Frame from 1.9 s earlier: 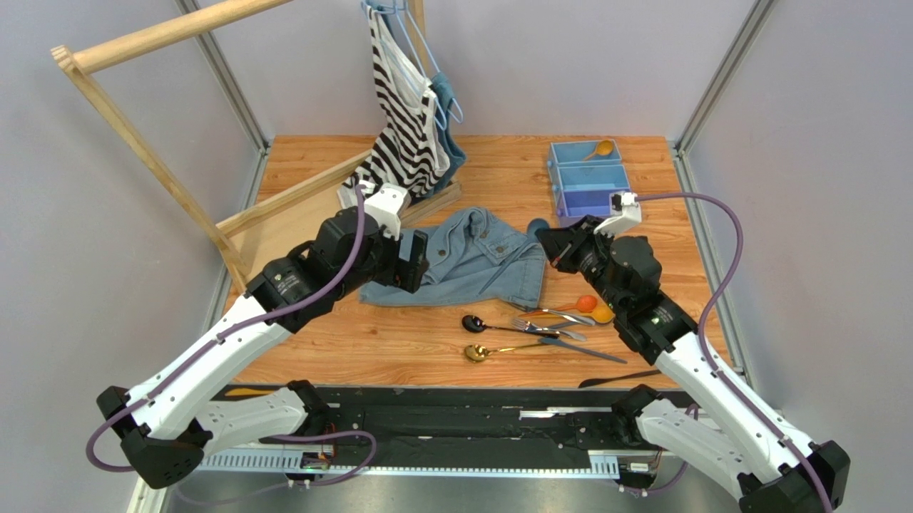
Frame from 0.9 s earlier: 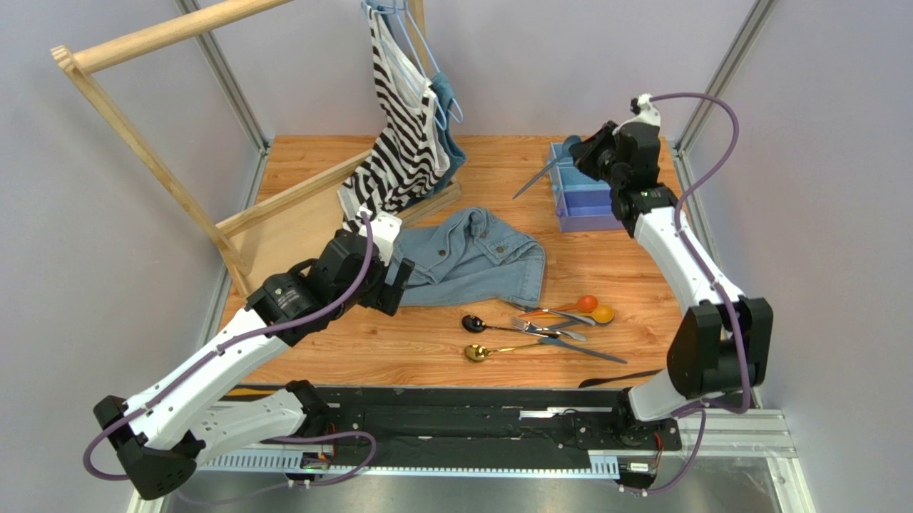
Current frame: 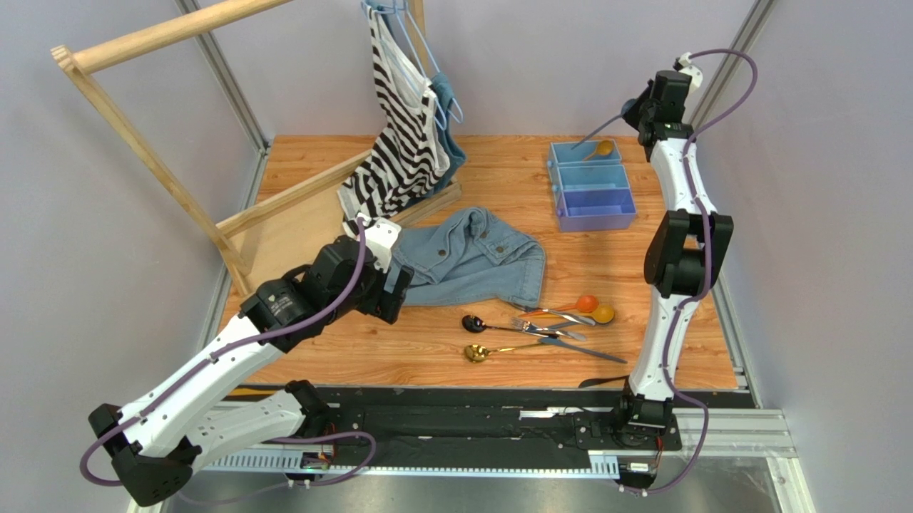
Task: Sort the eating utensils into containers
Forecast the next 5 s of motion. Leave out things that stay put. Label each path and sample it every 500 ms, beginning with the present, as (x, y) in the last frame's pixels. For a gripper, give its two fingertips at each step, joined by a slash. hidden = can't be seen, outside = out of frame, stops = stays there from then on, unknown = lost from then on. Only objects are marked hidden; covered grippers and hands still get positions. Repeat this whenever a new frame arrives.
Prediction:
blue-grey plastic spoon: (605, 124) (592, 138) (589, 151) stops
robot's left gripper: (364, 276)/(403, 296) (365, 276)/(404, 296) (364, 276)/(404, 296) (363, 275)/(403, 295) (368, 272)/(407, 292) (401, 278)/(435, 299) (467, 283)/(492, 305) (513, 303)/(530, 325) (541, 312)/(555, 337) (560, 320)/(567, 332) (560, 316)/(568, 330)
robot's right gripper: (632, 111)/(632, 111) (618, 122)/(618, 122) (603, 141)/(605, 142) (595, 131)/(618, 144) (600, 113)/(624, 130) (590, 193)/(610, 210) (591, 216)/(610, 231) (593, 224)/(609, 240) (597, 224)/(611, 240) (613, 228)/(626, 246) (616, 230)/(627, 249)

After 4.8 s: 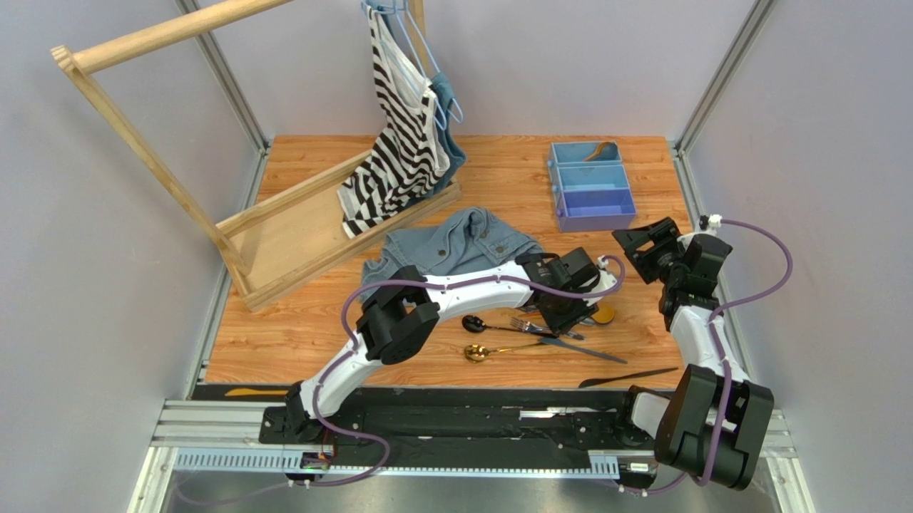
blue-grey plastic spoon: (576, 321) (576, 321) (576, 320) (577, 317) (579, 310) (581, 293) (570, 273) (549, 266) (542, 265) stops
yellow-orange plastic spoon: (579, 316) (579, 314) (579, 312) (579, 311) (581, 305) (571, 294) (560, 283) stops
robot's left gripper: (559, 321)/(566, 334) (562, 316)/(570, 329) (563, 318)/(570, 331) (561, 326)/(561, 326) (563, 323)/(563, 323) (588, 299)/(588, 299) (553, 288)/(553, 288) (533, 279)/(533, 279) (529, 276)/(529, 276) (527, 274)/(528, 275) (489, 254)/(517, 278)
robot's right gripper: (615, 231)/(627, 249) (620, 231)/(631, 249) (622, 232)/(632, 251) (625, 232)/(634, 250) (625, 232)/(633, 250) (624, 233)/(632, 251) (604, 230)/(613, 248) (574, 231)/(582, 242) (561, 234)/(566, 239) stops

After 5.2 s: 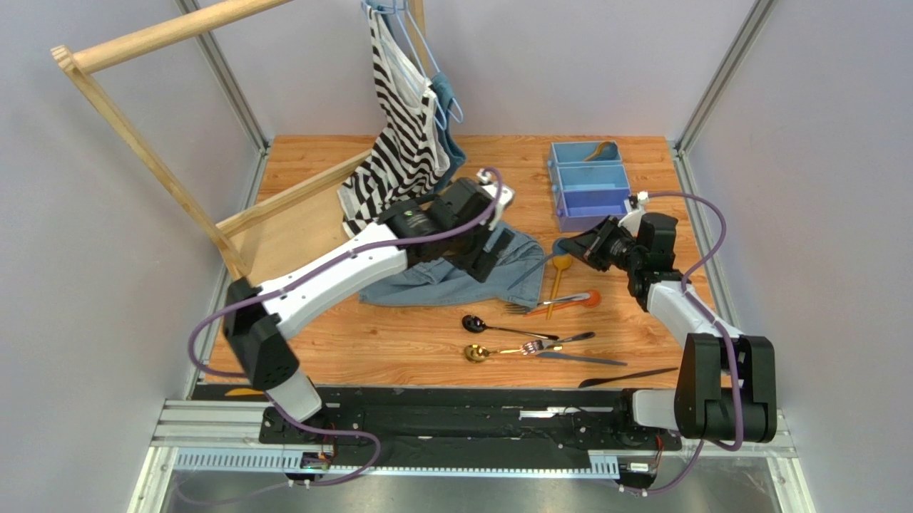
blue-grey plastic spoon: (536, 265) (533, 251) (535, 209) (552, 157) (579, 135) (593, 130) (594, 137) (592, 153) stops
robot's left gripper: (457, 247)/(489, 269) (387, 243)/(422, 255) (385, 277)/(417, 288) (381, 281)/(413, 293) (381, 283)/(413, 295) (381, 282)/(412, 295) (383, 283)/(413, 295) (382, 283)/(413, 295) (381, 283)/(412, 294) (383, 284)/(414, 295) (395, 285)/(423, 297)
robot's right gripper: (561, 242)/(561, 242) (555, 231)/(555, 231) (559, 186)/(560, 186) (576, 138)/(576, 138) (610, 118)/(610, 118) (629, 113)/(629, 113) (625, 121)/(625, 121) (610, 145)/(616, 149) (608, 124)/(628, 136) (613, 102)/(634, 121) (594, 184)/(612, 204)

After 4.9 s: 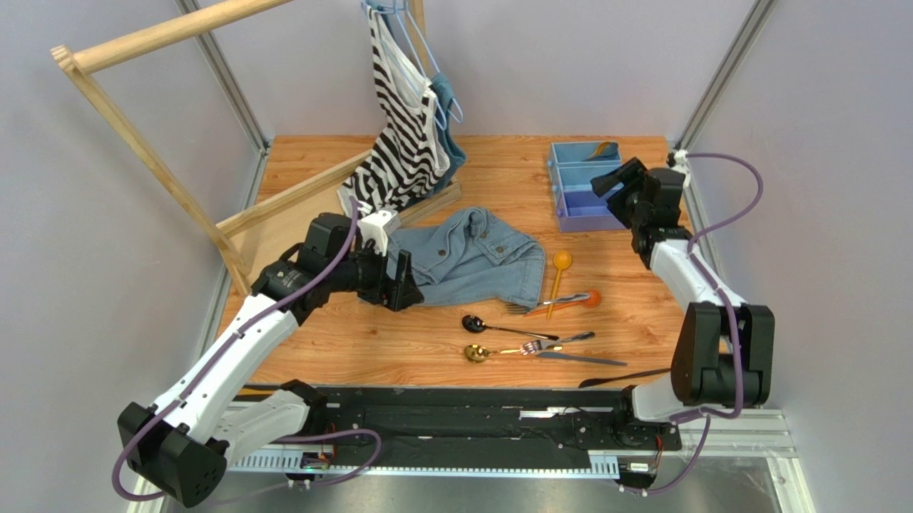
yellow-orange plastic spoon: (556, 282) (556, 282) (556, 282) (556, 282) (556, 282) (556, 282) (560, 282) (562, 267) (557, 228) (505, 255) (497, 281)
robot's left gripper: (394, 285)/(422, 297) (435, 289)/(461, 300) (503, 273)/(529, 285) (534, 275)/(560, 285) (551, 282)/(572, 290) (550, 286)/(563, 290) (561, 286)/(561, 286) (559, 276)/(559, 276) (558, 234)/(558, 234) (498, 266)/(498, 266) (493, 290)/(493, 290)
robot's right gripper: (595, 179)/(613, 199) (597, 221)/(616, 240) (602, 246)/(622, 264) (610, 263)/(632, 281) (620, 263)/(645, 281) (622, 264)/(647, 280) (620, 266)/(645, 283) (617, 267)/(642, 283) (608, 268)/(632, 282) (564, 261)/(578, 268) (524, 270)/(534, 273)

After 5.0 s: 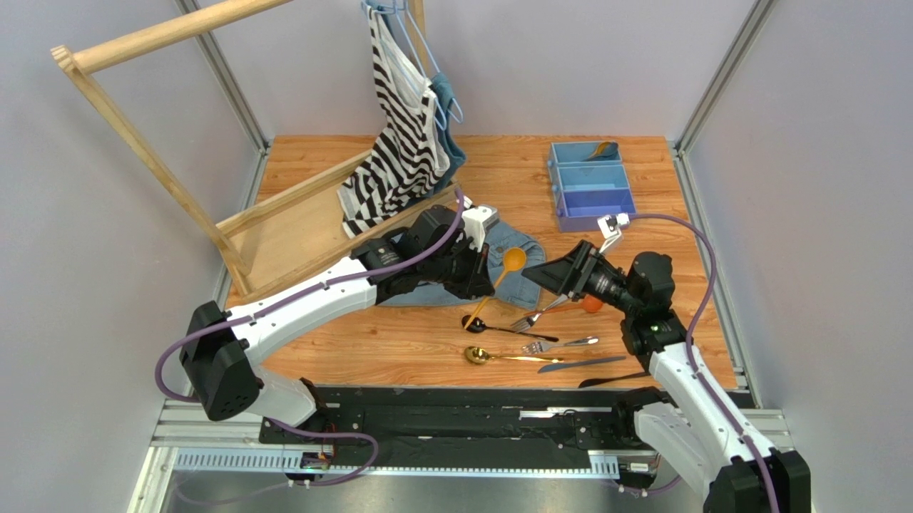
yellow-orange plastic spoon: (496, 284) (496, 289) (502, 292) (508, 293) (510, 292) (515, 256) (540, 183) (574, 136) (585, 132) (597, 123) (604, 127)
robot's left gripper: (493, 291)/(493, 291) (495, 300)/(495, 300) (490, 296)/(501, 302) (454, 277)/(487, 296) (398, 262)/(436, 284) (378, 271)/(416, 292) (360, 280)/(399, 300) (349, 278)/(391, 294) stops
robot's right gripper: (523, 270)/(533, 272) (511, 269)/(516, 271) (520, 272)/(520, 272) (525, 275)/(525, 275) (528, 275)/(528, 275) (532, 247)/(533, 247) (559, 173)/(559, 173) (600, 124)/(601, 124) (609, 122)/(609, 122) (616, 116)/(616, 116) (626, 121)/(626, 121)

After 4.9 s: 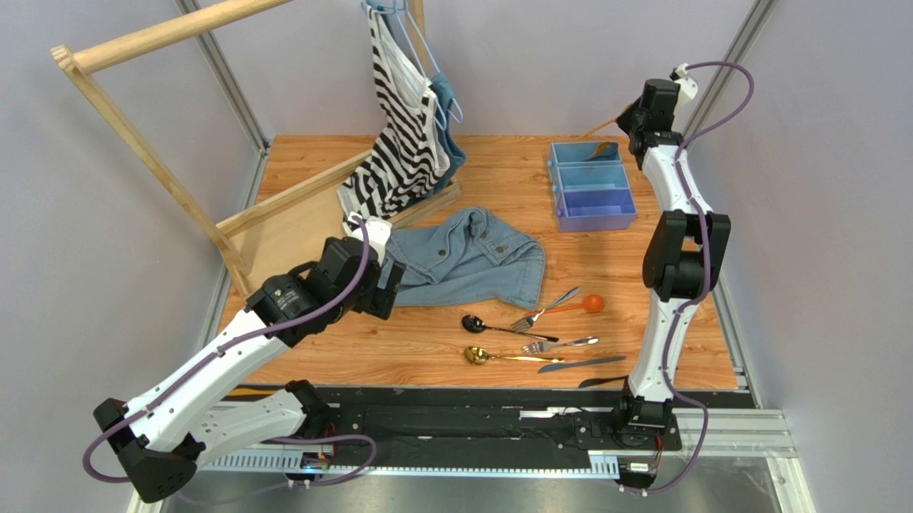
yellow-orange plastic spoon: (606, 123) (595, 142) (592, 152) stops
robot's left gripper: (347, 277)/(389, 293) (346, 277)/(388, 292) (345, 277)/(387, 293) (344, 277)/(386, 292) (345, 277)/(387, 292) (367, 279)/(405, 298) (420, 278)/(453, 301) (497, 283)/(519, 305) (532, 288)/(551, 306) (552, 296)/(569, 312) (574, 295)/(590, 309)
robot's right gripper: (628, 116)/(628, 116) (619, 132)/(619, 132) (608, 144)/(610, 146) (601, 142)/(616, 155) (605, 119)/(622, 134) (600, 169)/(618, 188) (587, 233)/(603, 248) (586, 249)/(601, 264) (584, 252)/(599, 267) (597, 257)/(612, 275) (608, 275)/(617, 297)

